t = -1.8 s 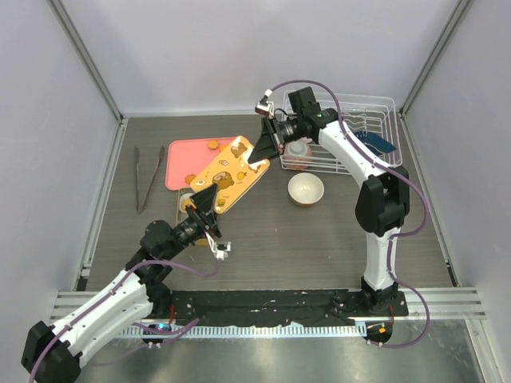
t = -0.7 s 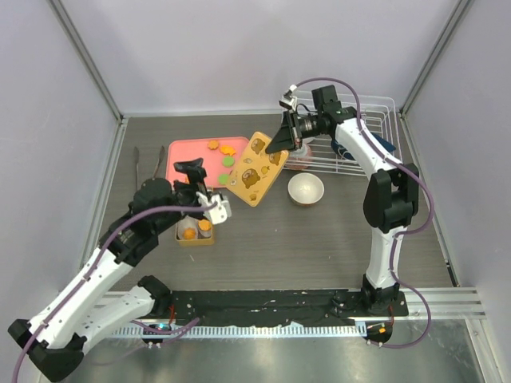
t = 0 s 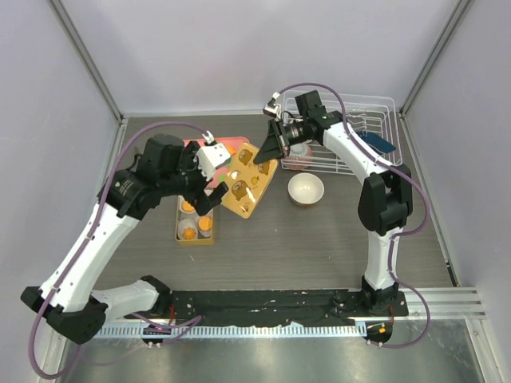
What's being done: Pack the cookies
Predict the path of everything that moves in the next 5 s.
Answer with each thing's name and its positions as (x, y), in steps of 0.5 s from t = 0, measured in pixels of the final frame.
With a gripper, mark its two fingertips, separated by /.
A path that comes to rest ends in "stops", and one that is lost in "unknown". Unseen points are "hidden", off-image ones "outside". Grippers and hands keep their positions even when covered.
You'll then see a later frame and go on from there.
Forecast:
yellow bear-print tin lid: (248, 180) (244, 185) (239, 192) (237, 195) (238, 196) (238, 196) (227, 192) (209, 192) (197, 196) (194, 202) (193, 206)
robot's left gripper: (203, 172)/(221, 199) (204, 170)/(221, 189) (216, 174)/(229, 190) (225, 187)/(231, 195) (229, 194)/(232, 199) (230, 196)/(231, 197) (223, 195)/(224, 196) (201, 197)/(202, 197) (189, 200)/(190, 200) (187, 206)/(188, 206) (186, 207)/(188, 206)
robot's right gripper: (255, 162)/(255, 163) (253, 167)/(253, 168) (247, 174)/(247, 174) (245, 176)/(245, 177) (245, 177)/(244, 177) (245, 176)/(244, 177) (244, 172)/(246, 173) (247, 172)/(255, 170) (231, 189)/(241, 184) stops

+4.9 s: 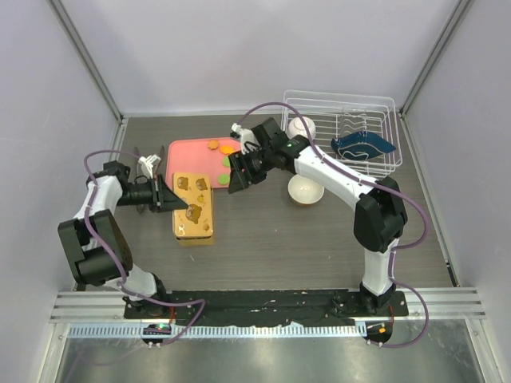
robot's left gripper: (186, 206)/(187, 205) (188, 210)/(189, 209) (188, 210)/(189, 208) (188, 209)/(189, 207) (187, 211)/(188, 208) (185, 210)/(187, 208) (184, 210)/(186, 208) (184, 210)/(185, 208) (183, 211)/(185, 208) (181, 214)/(185, 210) (179, 214)/(184, 209)
robot's right gripper: (229, 191)/(240, 186) (227, 198)/(238, 192) (227, 199)/(237, 193) (227, 200)/(237, 194) (226, 205)/(236, 199) (216, 207)/(227, 201) (209, 212)/(221, 207) (201, 210)/(212, 205) stops

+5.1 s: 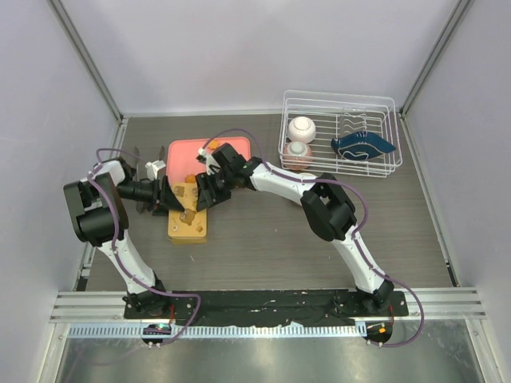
robot's left gripper: (178, 214)/(184, 209) (173, 214)/(181, 210) (170, 212)/(179, 209) (167, 213)/(177, 210) (165, 211)/(176, 208) (162, 209)/(173, 207) (166, 212)/(177, 210) (168, 214)/(177, 212) stops

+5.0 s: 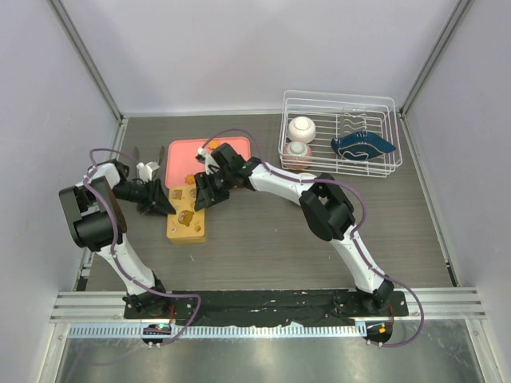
yellow bear-print tin lid: (187, 211) (191, 211) (196, 211) (199, 212) (200, 214) (201, 215) (203, 214) (206, 212) (209, 210) stops
yellow cookie tin base: (188, 215) (192, 214) (197, 215) (200, 216) (201, 218) (202, 218) (204, 217) (207, 215) (210, 214) stops
robot's left gripper: (171, 214)/(176, 212) (175, 214)/(178, 211) (182, 214)/(185, 211) (183, 215)/(189, 211) (185, 216)/(191, 212) (187, 215)/(192, 211) (189, 214)/(193, 209) (191, 211)/(195, 206) (194, 211)/(200, 205) (192, 216)/(201, 210) (190, 216)/(200, 211)
robot's right gripper: (195, 211)/(205, 207) (198, 215)/(208, 211) (204, 217)/(215, 213) (206, 218)/(217, 214) (209, 225)/(220, 220) (209, 225)/(221, 220) (211, 224)/(222, 220) (213, 221)/(225, 216) (218, 219)/(231, 214) (221, 212)/(235, 207) (221, 215)/(235, 210)

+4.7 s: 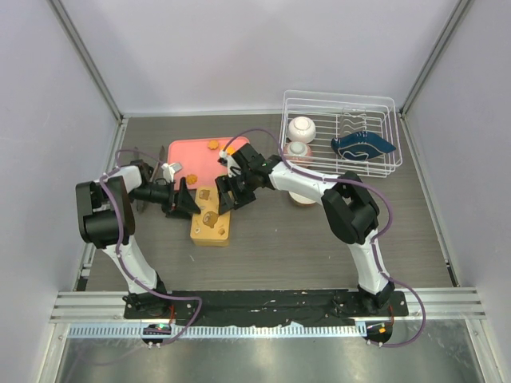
robot's left gripper: (191, 217)/(201, 211) (188, 216)/(197, 212) (185, 225)/(197, 223) (190, 227)/(198, 225) (196, 228)/(200, 226) (199, 229)/(203, 226) (197, 222)/(205, 219) (195, 200)/(204, 198) (195, 198)/(206, 196) (199, 201)/(209, 198) (199, 202)/(208, 199)

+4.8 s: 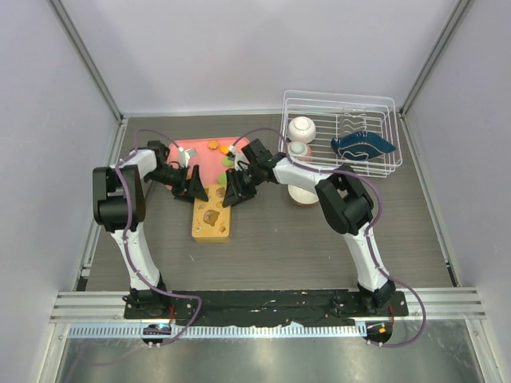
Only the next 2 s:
robot's left gripper: (198, 202)/(209, 199) (198, 202)/(208, 199) (197, 195)/(209, 193) (180, 168)/(199, 172) (152, 138)/(180, 140)
robot's right gripper: (224, 206)/(230, 206) (224, 206)/(231, 205) (226, 205)/(238, 200) (235, 170)/(252, 160) (307, 120)/(334, 115)

